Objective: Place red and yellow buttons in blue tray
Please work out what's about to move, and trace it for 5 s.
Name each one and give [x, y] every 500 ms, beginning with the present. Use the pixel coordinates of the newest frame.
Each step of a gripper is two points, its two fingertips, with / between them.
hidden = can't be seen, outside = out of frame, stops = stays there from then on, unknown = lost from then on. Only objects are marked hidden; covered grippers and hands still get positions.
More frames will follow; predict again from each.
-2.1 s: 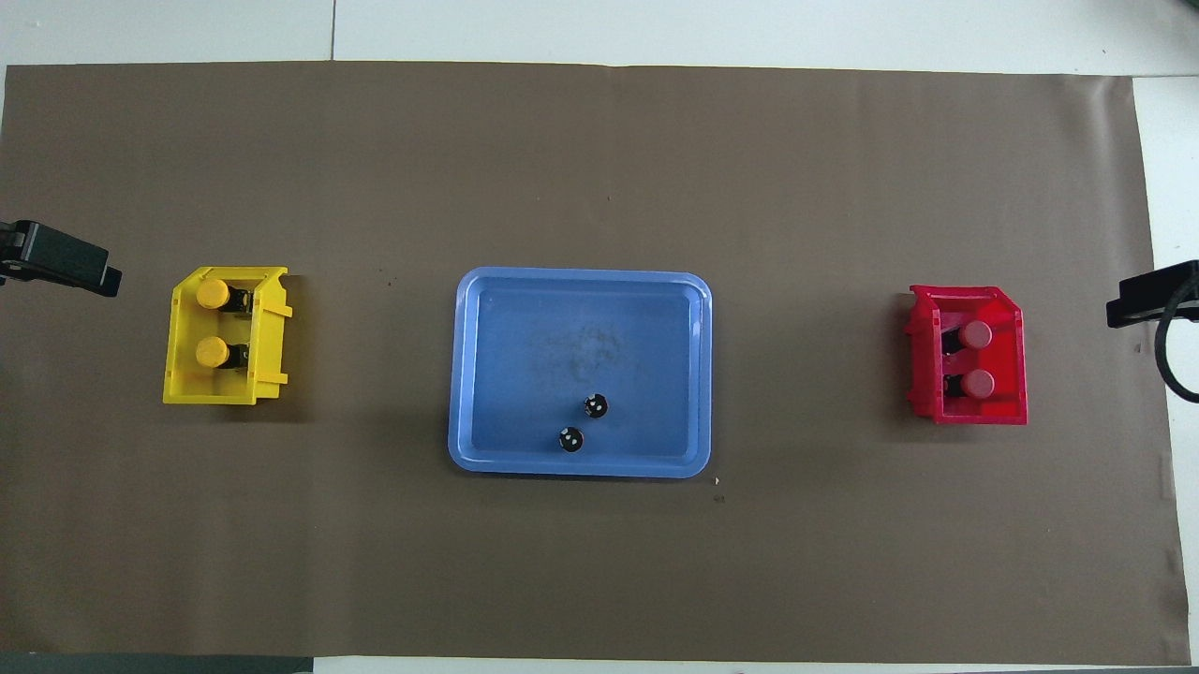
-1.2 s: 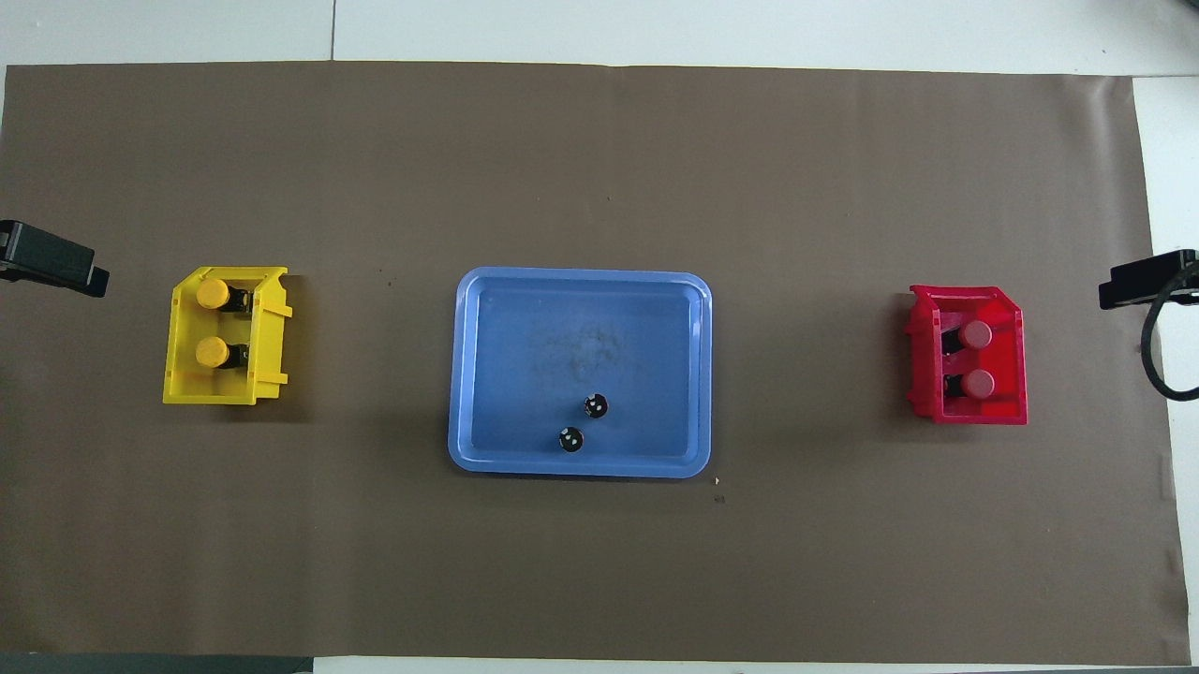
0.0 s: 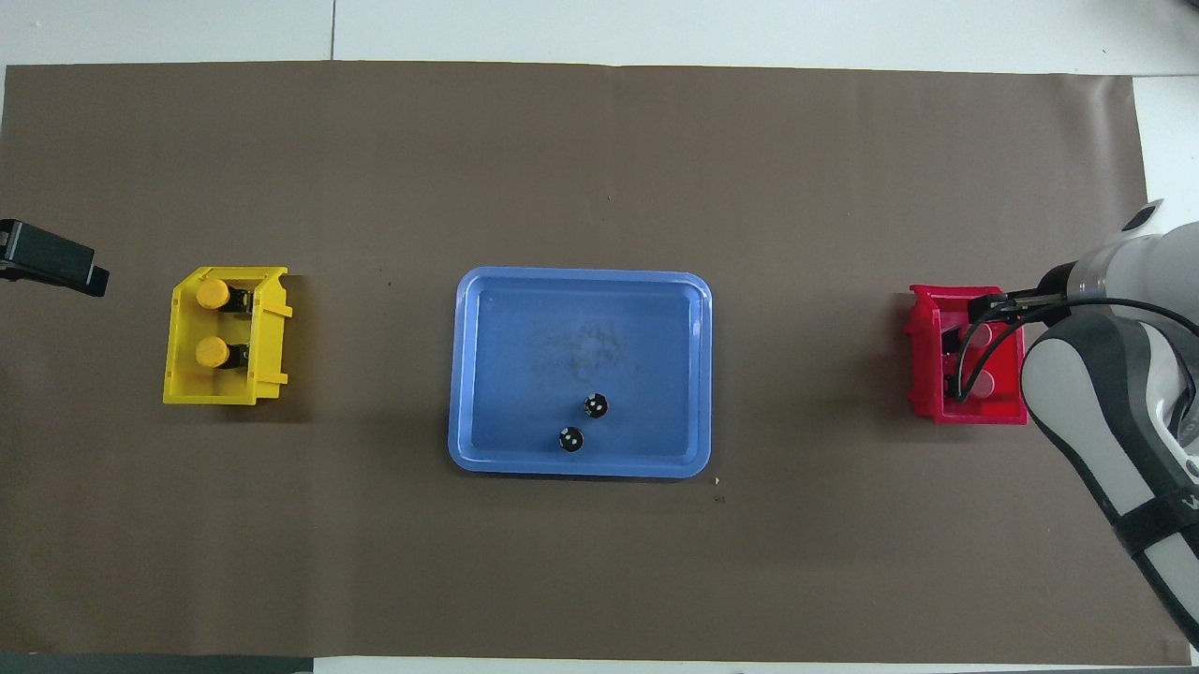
red push button: [969, 337] [969, 337] [969, 337] [969, 337] [974, 328] [881, 259] hidden hidden hidden [601, 328] [601, 328]
robot's left gripper: [92, 282]/outside [92, 282]/outside [92, 282]/outside [93, 284]/outside [97, 301]/outside [132, 281]/[38, 276] [194, 269]/[128, 264] [204, 273]/[154, 271] [224, 288]/[176, 287] [229, 294]/[184, 293] [205, 289]/[173, 289]
robot's right gripper: [1024, 310]/[974, 313] [1010, 315]/[965, 317] [1002, 321]/[958, 324] [996, 329]/[955, 331] [1005, 320]/[973, 322] [928, 240]/[891, 240] [660, 283]/[627, 278] [620, 314]/[589, 310] [630, 319]/[582, 312] [881, 251]/[800, 248] [1025, 356]/[961, 362]

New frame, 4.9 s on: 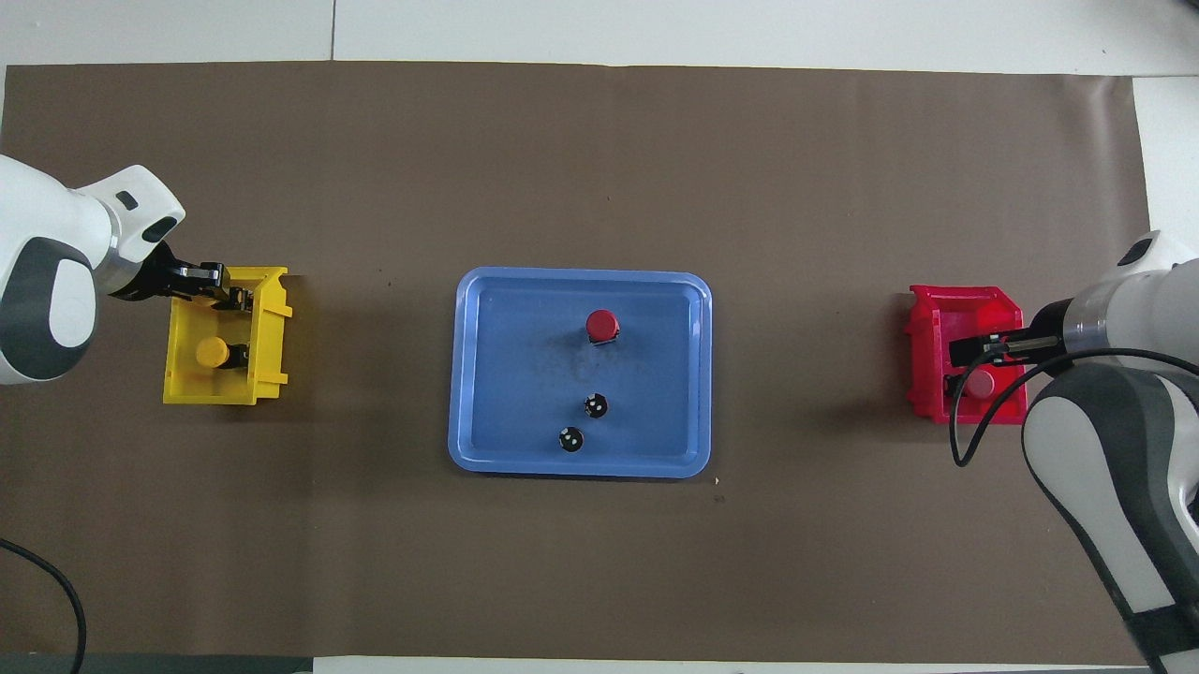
red push button: [970, 384] [970, 384] [970, 384] [970, 384] [970, 383] [944, 348] [842, 279] [684, 299] hidden hidden [671, 322]
yellow push button: [223, 296] hidden hidden hidden hidden [530, 337] stops
robot's left gripper: [217, 292]/[186, 291] [299, 263]/[262, 262] [515, 333]/[483, 336] [536, 333]/[506, 337] [557, 321]/[488, 331] [343, 273]/[261, 275] [175, 294]/[117, 292] [201, 333]/[156, 330] [212, 347]/[168, 344] [224, 350]/[181, 347] [199, 345]/[167, 343]
robot's right gripper: [1023, 348]/[956, 354] [1026, 361]/[979, 366] [1005, 357]/[962, 362] [995, 367]/[953, 372] [988, 377]/[951, 382] [1007, 348]/[976, 353] [818, 259]/[782, 258] [688, 293]/[657, 289] [693, 310]/[663, 307] [701, 315]/[657, 310] [931, 223]/[841, 209]

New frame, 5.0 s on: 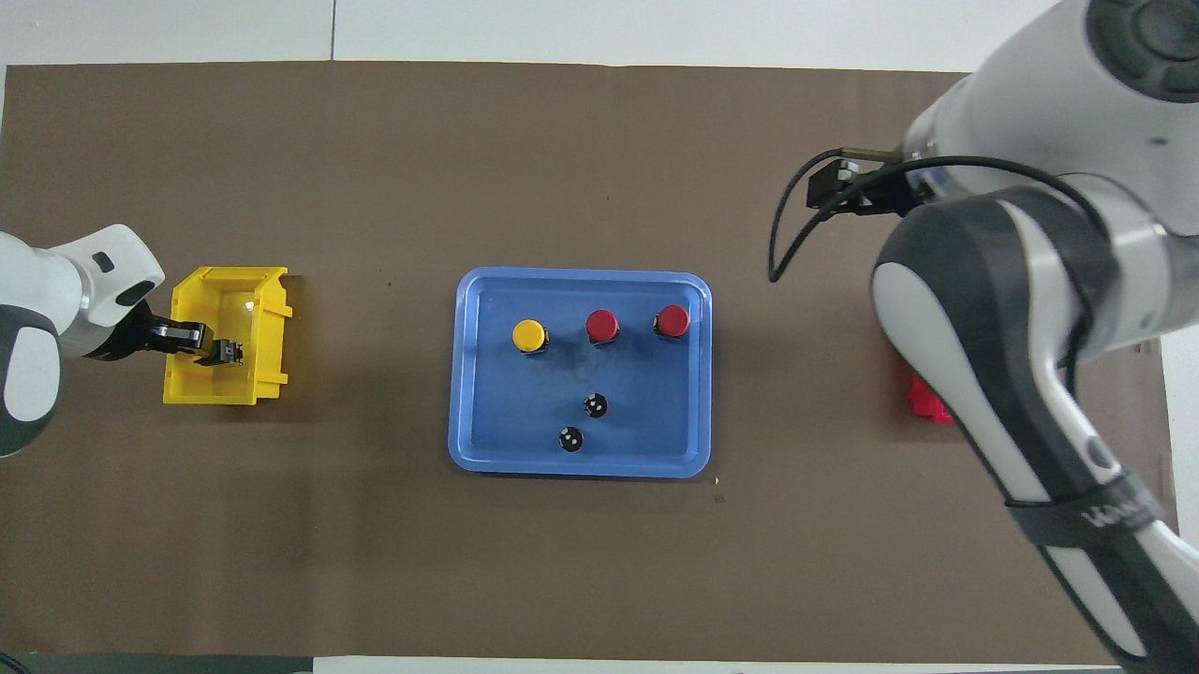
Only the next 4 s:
yellow push button: [214, 350] [303, 327] [460, 343] [474, 347] [483, 355] stops
robot's left gripper: [202, 346]/[170, 343] [325, 307]/[288, 310] [478, 332]/[447, 337] [479, 337]/[448, 342] [486, 349]/[456, 353] [489, 344]/[445, 350] [468, 304]/[393, 315] [302, 241]/[210, 249] [131, 257]/[26, 252]
robot's right gripper: [917, 225]/[828, 211] outside/[1090, 275] outside/[1104, 302] outside/[1117, 303] stops

